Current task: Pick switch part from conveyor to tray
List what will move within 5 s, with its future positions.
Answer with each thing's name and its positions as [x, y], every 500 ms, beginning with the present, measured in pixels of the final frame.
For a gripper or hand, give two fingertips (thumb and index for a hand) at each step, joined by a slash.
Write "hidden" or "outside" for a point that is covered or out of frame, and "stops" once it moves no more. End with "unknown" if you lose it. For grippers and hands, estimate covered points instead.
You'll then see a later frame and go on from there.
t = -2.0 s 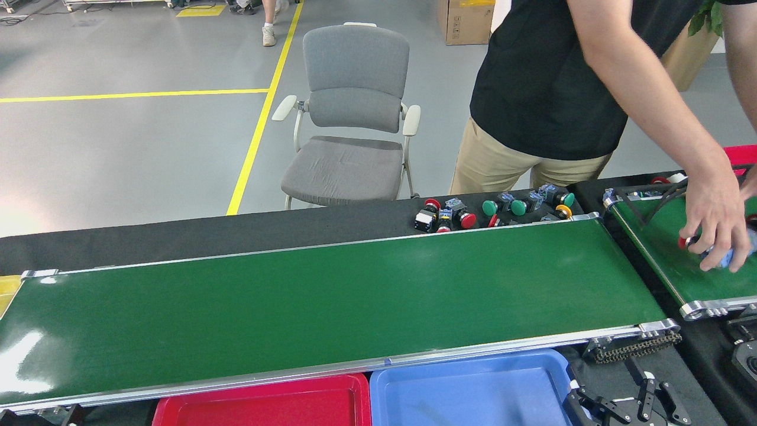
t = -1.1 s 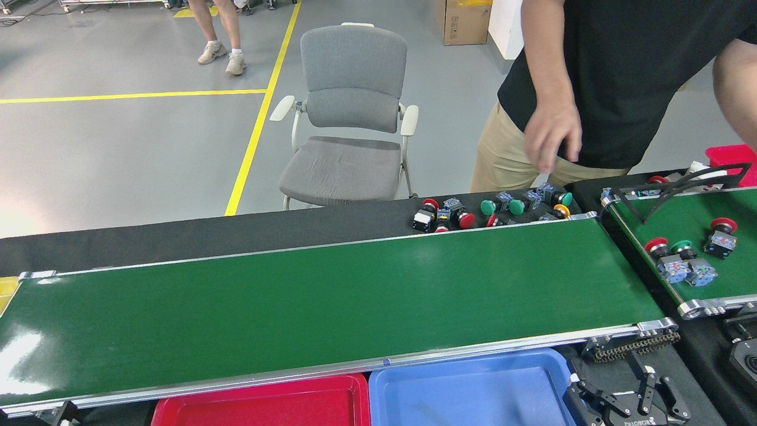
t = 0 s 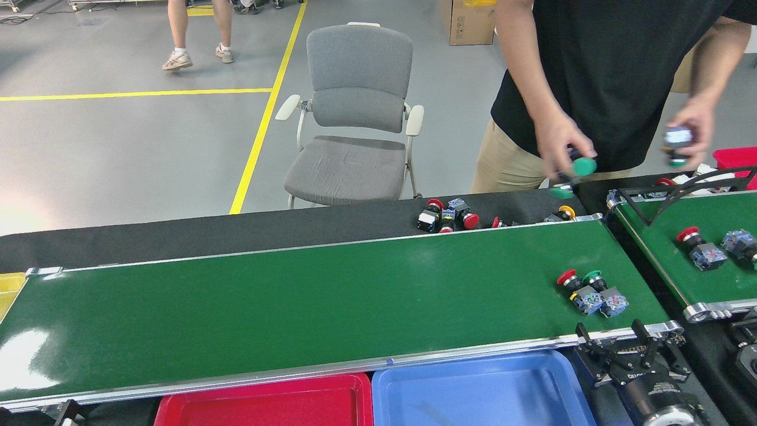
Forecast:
red push-button switch: [580, 291] [556, 293] [532, 296] [514, 290] [467, 306] [324, 415] hidden hidden hidden hidden hidden
green push-button switch: [606, 293] [580, 291] [552, 289] [536, 285] [490, 297] [335, 389] [318, 396] [320, 396] stops
red push-button switch: [701, 248] [672, 250] [612, 274] [589, 278] [567, 280] [545, 284] [521, 287] [497, 290] [474, 292] [453, 294] [406, 328]
green push-button switch: [746, 250] [719, 252] [689, 254] [648, 266] [607, 281] [585, 286] [561, 287] [538, 291] [515, 294] [495, 289] [471, 286]
green push-button switch: [678, 146] hidden [738, 214] [711, 270] [680, 277] [641, 304] [617, 305] [593, 308] [570, 312] [549, 316] [525, 319]
green push-button switch: [578, 162] [737, 228] hidden [743, 234] [715, 237] [695, 246] [663, 248] [613, 258] [579, 264] [560, 268] [538, 271]
green push-button switch: [562, 183] hidden hidden hidden hidden [755, 252] [744, 254] [718, 258] [688, 264] [654, 288] [624, 307]
white circuit breaker: [710, 179] [707, 179] [710, 179] [710, 179] [710, 179] [717, 177] [736, 148] hidden [750, 256] [742, 261] [716, 267]
hand on the left: [590, 155]/[570, 181] [707, 204]/[719, 226] [693, 150]/[718, 163] [664, 167]/[683, 185] [679, 209]/[698, 229] [628, 185]/[643, 191] [596, 196]/[604, 207] [614, 191]/[610, 203] [630, 177]/[622, 189] [698, 196]/[699, 208] [745, 211]/[755, 224]
hand on the right: [668, 127]/[683, 167] outside [736, 199]/[743, 234] [746, 225]/[756, 230] outside [690, 171]/[718, 188] [736, 131]/[745, 157] [692, 168]/[708, 179] [694, 162]/[711, 173] outside outside
robot's left gripper: [10, 410]/[74, 405] [11, 411]/[74, 405] [14, 411]/[76, 405] [15, 408]/[77, 402] [16, 408]/[78, 402] [17, 404]/[78, 398] [15, 409]/[77, 404] [16, 408]/[78, 402] [16, 401]/[78, 395] [14, 398]/[76, 392] [14, 394]/[76, 388]
robot's right gripper: [635, 325]/[583, 329] [598, 307]/[550, 313] [579, 304]/[533, 312] [544, 290]/[517, 296] [499, 285]/[496, 286] [364, 347]/[342, 402] [504, 329]/[460, 353] [591, 351]/[536, 349] [514, 320]/[463, 327] [483, 305]/[435, 312] [432, 300]/[431, 300]

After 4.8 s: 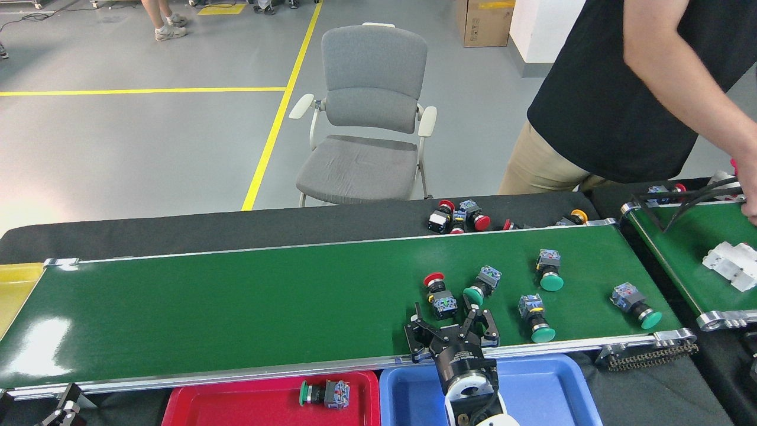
green push-button switch: [325, 394] [325, 394] [324, 394] [321, 395] [324, 394] [325, 393] [319, 395] [311, 398] [300, 401] [308, 398] [316, 395]
red push-button switch: [440, 295] [368, 365] [317, 415] hidden hidden hidden hidden hidden hidden hidden hidden
green push-button switch: [483, 285] [458, 287] [433, 289] [406, 292] [382, 294] [360, 296] [327, 299] [292, 304] [252, 311] [243, 308] [235, 323]
green push-button switch: [537, 318] [511, 320] [484, 323] [456, 325] [431, 328] [408, 329] hidden hidden hidden hidden hidden
green push-button switch: [549, 270] [526, 272] [502, 274] [477, 275] [455, 278] [432, 279] [401, 281] [366, 283] [327, 288] [313, 289] [299, 290]
green push-button switch: [635, 305] [611, 308] [586, 310] [559, 311] [536, 316] [513, 318] [479, 318] [442, 318] [404, 319] [388, 322] [371, 326]
white circuit breaker: [732, 265] [699, 269] [662, 275] [622, 286] [599, 291] [578, 293] [544, 292] [507, 291] [468, 290] [453, 293] [447, 295]
green push-button switch: hidden hidden [741, 274] [705, 279] [650, 296] [623, 300] [589, 298] [552, 295] [513, 293] [498, 297] [483, 301]
yellow push-button switch: hidden hidden [733, 246] [703, 248] [665, 261] [634, 268] [601, 266] [564, 262] [524, 260] [513, 265] [502, 269]
red push-button switch: [518, 226] [518, 226] [517, 226] [514, 225] [526, 224] [694, 271] [662, 284] [597, 289] [557, 286] [545, 292] [532, 299]
white circuit breaker: hidden hidden hidden hidden hidden hidden hidden [715, 251] [663, 244] [646, 267] [630, 290]
red push-button switch: hidden hidden hidden hidden hidden hidden hidden [751, 234] [718, 230] [706, 240] [693, 250]
yellow push-button switch: [570, 219] [570, 219] [569, 219] [566, 218] [586, 200] hidden hidden hidden [755, 216] [748, 228] [741, 241]
red switch with yellow band: [458, 222] [458, 222] [458, 222] [455, 222] [458, 222] [460, 222] [451, 222] [443, 220] [498, 195] hidden hidden
red push-button switch: [440, 217] [441, 217] [440, 216] [437, 216] [440, 217] [442, 217] [433, 215] [426, 214] [482, 201] hidden hidden
red push-button switch: [475, 215] [475, 215] [474, 215] [472, 214] [475, 215] [477, 215] [467, 214] [457, 212] [509, 197] hidden hidden
hand on the left: [745, 211]/[755, 224] outside outside [576, 169]/[568, 183] [541, 214]/[523, 228] [716, 183]/[724, 191] [599, 182]/[587, 186] [448, 187]/[414, 190] [504, 184]/[491, 204] outside outside
hand on the right: outside outside outside outside [581, 179]/[579, 197] outside outside [722, 223]/[734, 228] [537, 169]/[540, 196] outside outside
robot's left gripper: [14, 395]/[76, 388] [13, 397]/[75, 390] [26, 400]/[85, 397] [25, 404]/[85, 401] [25, 398]/[84, 395] [99, 345]/[150, 358] [136, 325]/[184, 342] [179, 322]/[224, 344] [215, 311]/[258, 328] [224, 302]/[250, 310] [252, 301]/[256, 303]
robot's right gripper: [452, 297]/[432, 300] [403, 307]/[403, 308] [345, 373]/outside [550, 374]/[496, 376] [467, 329]/[417, 341] [406, 323]/[403, 324] [376, 331]/[347, 356] [392, 335]/[351, 377] [544, 353]/[491, 356] [486, 299]/[437, 310] [435, 295]/[434, 295]

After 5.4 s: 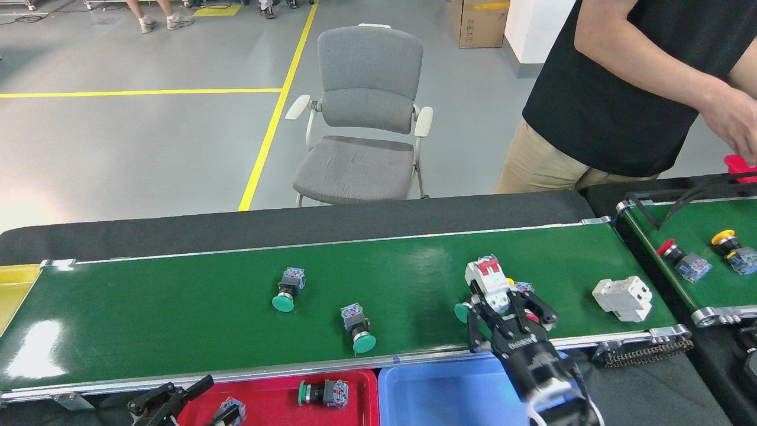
green push-button switch: [289, 290] [266, 292] [243, 292] [211, 297] [185, 299] [181, 290] [206, 325] [243, 409] [260, 407] stops
green push-button switch: [358, 328] [334, 331] [308, 334] [275, 337] [247, 338] [228, 336] [211, 334] [186, 335] [154, 339] [123, 341] [107, 338]
green push-button switch: [475, 302] [453, 306] [430, 309] [399, 310] [371, 311] [352, 311] [336, 312] [312, 314] [283, 317] [254, 320] [232, 319]
yellow push-button switch: [497, 273] [474, 278] [453, 280] [422, 281] [396, 281] [378, 281] [363, 282] [341, 284] [313, 286] [285, 289] [264, 289]
red push-button switch: [525, 302] [502, 308] [479, 312] [447, 312] [419, 311] [402, 303] [364, 323] [299, 367] hidden hidden hidden
white circuit breaker: [622, 298] [603, 303] [582, 305] [548, 304] [520, 305] [501, 308] [485, 313] [461, 316] [432, 318] [402, 321] [375, 318]
red push-button switch: [684, 260] [628, 285] [604, 291] [572, 289] [546, 290] [529, 294] [514, 299] [493, 302] [465, 303] [437, 305] [415, 305]
yellow push-button switch: [736, 252] [713, 257] [687, 261] [624, 277] [598, 278] [583, 283] [570, 288] [550, 292] [523, 293] [495, 294] [473, 296]
red switch with yellow band: hidden hidden hidden [731, 278] [678, 283] [622, 295] [610, 302] [591, 306] [562, 307] [534, 308] [512, 309]
red push-button switch: hidden hidden hidden [747, 255] [723, 258] [698, 268] [670, 293] [639, 318] [611, 319] [583, 321] [559, 322]
red push-button switch: hidden hidden hidden hidden hidden hidden hidden [740, 266] [700, 270] [650, 277] [625, 281]
hand on the left: [736, 148]/[753, 163] [552, 154]/[542, 166] [551, 157]/[538, 166] [507, 137]/[496, 142] [482, 138]/[474, 144] [497, 151]/[490, 157] [514, 160]/[506, 163] stops
hand on the right: outside [703, 161]/[714, 166] [656, 170]/[654, 180] [622, 147]/[625, 156] [600, 148]/[607, 150] [598, 151]/[604, 156] [621, 150]/[622, 159] [627, 147]/[619, 166] [622, 148]/[616, 163] [617, 151]/[617, 162] [618, 153]/[617, 160]
robot's left gripper: [204, 380]/[236, 417] [102, 370]/[156, 370] [81, 379]/[139, 375] [149, 303]/[196, 310] [151, 296]/[195, 298] [178, 286]/[190, 287] [192, 302]/[204, 308] [189, 371]/[226, 403] [64, 387]/[122, 380] [87, 359]/[144, 357] [71, 337]/[121, 332]
robot's right gripper: [488, 278]/[484, 279] [565, 368]/[527, 398] [581, 361]/[528, 360] [479, 318]/[430, 333] [446, 310]/[400, 326] [404, 293]/[395, 297] [393, 290]/[390, 291] [336, 344]/[296, 391] [508, 369]/[453, 378] [545, 351]/[490, 352] [461, 318]/[412, 329]

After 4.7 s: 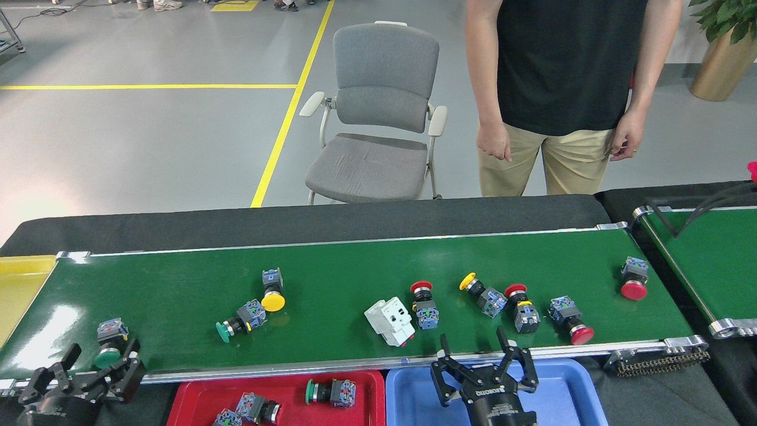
green push-button switch: [258, 408] [265, 405] [273, 400] [276, 397] [275, 396] [259, 405] [257, 405] [263, 401] [277, 393] stops
green push-button switch: [111, 342] [103, 335] [159, 356] [232, 403] [268, 424] hidden hidden hidden [272, 423] stops
green push-button switch: [241, 321] [224, 317] [209, 313] [185, 313] [156, 315] [107, 330] [83, 333] [93, 328] [141, 326] [201, 365] [249, 397]
yellow push-button switch: [273, 290] [256, 288] [243, 284] [220, 284] [191, 286] [144, 299] [118, 302] [106, 296] [108, 284] [88, 282] [62, 288]
white circuit breaker: [389, 321] [363, 316] [344, 312] [319, 311] [289, 312] [244, 322] [215, 323] [195, 321] [190, 312] [171, 316] [146, 322]
red push-button switch: [425, 305] [406, 305] [396, 304] [366, 351] [351, 415] [342, 424] [341, 424] [344, 422] [356, 420] stops
yellow push-button switch: [483, 295] [465, 296] [451, 298] [427, 299] [397, 299] [355, 302] [327, 304] [307, 303] [300, 300] [278, 300] [251, 303]
red switch with yellow band: [522, 308] [503, 310] [488, 314] [464, 315] [434, 316] [391, 316] [362, 317] [342, 317] [333, 314] [310, 314] [282, 316]
red push-button switch: [570, 321] [551, 323] [536, 328] [512, 329] [481, 329] [438, 328] [410, 329] [388, 330] [373, 340] [329, 386] [299, 419]
red push-button switch: [634, 278] [619, 283] [607, 289] [585, 290] [557, 290] [511, 285] [485, 285] [466, 287] [459, 290] [437, 291] [411, 292]
hand on the left: [510, 161]/[502, 160] [522, 163]/[513, 161] [537, 165]/[529, 162] [540, 165]/[532, 163] [534, 164]/[527, 162] [509, 158]/[501, 158] [505, 158]/[497, 157] [512, 161]/[503, 160] [530, 165]/[522, 163] [528, 165]/[520, 164] [520, 161]/[512, 160]
hand on the right: [613, 153]/[613, 160] [622, 153]/[621, 161] [636, 157]/[637, 164] [638, 158]/[639, 164] [633, 157]/[633, 163] [605, 148]/[604, 155] [601, 147]/[600, 154] [606, 151]/[605, 157] [631, 160]/[630, 166] [640, 160]/[640, 167] [645, 163]/[645, 171]
robot's left gripper: [82, 350]/[137, 346] [87, 335]/[114, 332] [167, 324]/[175, 325] [205, 381]/[243, 416] [87, 385]/[142, 389] [38, 366]/[93, 371] [58, 328]/[104, 333] [90, 320]/[118, 324] [141, 307]/[148, 309] [181, 353]/[190, 360] [233, 383]/[267, 425]
robot's right gripper: [503, 331]/[451, 338] [438, 307]/[391, 320] [395, 304]/[394, 305] [379, 324]/[372, 328] [374, 360]/[333, 405] [565, 380]/[507, 374] [489, 332]/[441, 348] [413, 331]/[367, 352] [382, 321]/[379, 322] [377, 341]/[340, 371] [401, 342]/[353, 376]

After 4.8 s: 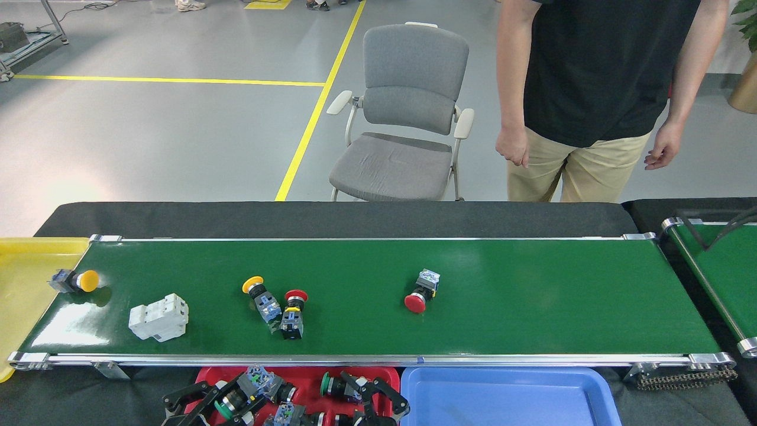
green push-button switch: [345, 386] [337, 391] [326, 396] [313, 399] [311, 399] [310, 400] [312, 399] [314, 398] [316, 398] [326, 395] [328, 395]
green push-button switch: [239, 418] [228, 420] [220, 422] hidden hidden hidden hidden [204, 425] [206, 425] [217, 424] [218, 424]
green push-button switch: [277, 389] [269, 393] [259, 397] [244, 405] [242, 405] [241, 406] [243, 404] [246, 404] [248, 402] [259, 398] [260, 398]
green push-button switch: [242, 392] [263, 408] [276, 421] [262, 422] [261, 422] [260, 422] [262, 422] [264, 422] [266, 422] [277, 420] [278, 420]
yellow push-button switch: [74, 280] [34, 304] [1, 322] hidden hidden hidden hidden hidden hidden hidden hidden
white circuit breaker: [159, 318] [117, 330] [72, 344] [23, 359] [7, 352] [16, 341] [45, 322] [178, 303] [370, 350] [424, 402] [424, 413]
red push-button switch: [355, 421] [348, 423] [340, 424] [331, 425] [329, 425] [328, 425] [330, 425] [332, 425] [332, 425] [340, 424] [342, 424]
yellow push-button switch: [263, 301] [225, 307] [184, 316] [136, 329] [106, 334] [79, 337] [61, 333] [40, 333] [16, 334] [8, 323] [2, 319]
red switch with yellow band: [293, 314] [256, 321] [216, 329] [170, 341] [140, 345] [112, 350] [86, 352] [61, 354] [37, 354] [26, 345] [10, 340]
red push-button switch: [422, 291] [387, 293] [350, 296] [308, 301] [281, 305] [254, 308] [231, 310] [208, 312] [186, 312] [172, 309] [151, 309]
hand on the left: [526, 166]/[518, 164] [506, 150]/[498, 151] [478, 136]/[470, 137] [439, 133]/[432, 130] [458, 156]/[450, 154] [453, 155]/[446, 154] [465, 157]/[457, 157] [470, 156]/[462, 156] [476, 157]/[468, 157] [490, 160]/[482, 159] [492, 162]/[484, 160]
hand on the right: [647, 160]/[647, 168] [640, 169]/[639, 178] [627, 171]/[625, 181] [593, 157]/[591, 165] [578, 167]/[576, 175] [574, 168]/[572, 176] [576, 169]/[574, 176] [581, 167]/[579, 175] [585, 167]/[583, 175] [599, 172]/[597, 180] [601, 173]/[599, 180]
robot's left gripper: [230, 375]/[264, 416] [176, 372]/[220, 401] [45, 399]/[106, 396] outside/[44, 386] outside/[31, 348] [22, 345]/[24, 344] [31, 336]/[31, 336] [189, 301]/[190, 301] [386, 376]/[391, 380] [392, 374]/[435, 416] [81, 370]/[140, 367]
robot's right gripper: [350, 376]/[306, 423] [603, 327]/[546, 323] [659, 356]/[602, 354] [646, 353]/[591, 355] [639, 353]/[585, 357] [636, 357]/[583, 361] [644, 356]/[590, 359] [648, 355]/[593, 357] [650, 353]/[595, 356] [660, 352]/[604, 354] [671, 354]/[613, 355]

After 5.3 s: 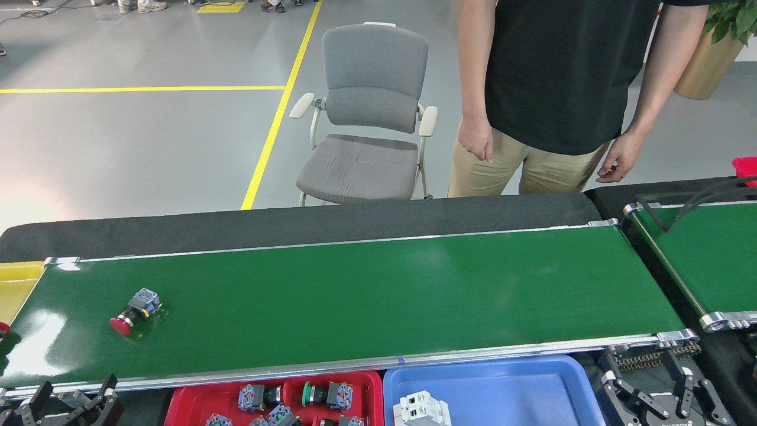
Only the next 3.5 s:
green push-button switch: [328, 395] [321, 396] [305, 402] [297, 404] [307, 401] [315, 399] [325, 395] [334, 392]
green push-button switch: [260, 398] [252, 401] [235, 410] [227, 413] [237, 408] [246, 404] [256, 400] [266, 395]
green push-button switch: [278, 420] [271, 421] [255, 424] [250, 425] [259, 424] [266, 423] [275, 421] [283, 419]
white circuit breaker: [421, 413] [415, 412] [399, 412] [394, 411] [403, 412] [410, 412] [418, 413] [427, 414]
red push-button switch: [342, 424] [337, 425] [326, 425] hidden [329, 425] [334, 425] [341, 424] [349, 424]
red push-button switch: [136, 311] [99, 319] [41, 340] [17, 352] [79, 349] [224, 399] [287, 415] [300, 414]
hand on the left: [490, 161]/[483, 160] [480, 160]/[471, 159] [452, 157]/[444, 156] [441, 156]/[433, 155] [454, 156]/[447, 155] [469, 156]/[461, 156] [483, 157]/[475, 156] [465, 159]/[457, 159]
hand on the right: [600, 173]/[597, 181] [590, 171]/[586, 179] [559, 164]/[558, 171] [546, 160]/[545, 167] [562, 164]/[560, 171] [577, 167]/[574, 174] [591, 173]/[589, 180] [588, 177]/[585, 187]
robot's left gripper: [51, 386]/[111, 380] [23, 361]/[80, 358] outside/[50, 346] [12, 353]/[31, 349] [72, 344]/[78, 343] [215, 394]/[244, 414] [117, 390]/[169, 397] [46, 399]/[107, 393]
robot's right gripper: [668, 354]/[610, 356] [666, 354]/[609, 356] [657, 350]/[601, 355] [645, 345]/[591, 351] [646, 347]/[592, 353] [650, 347]/[595, 353] [658, 350]/[603, 354] [666, 364]/[609, 366]

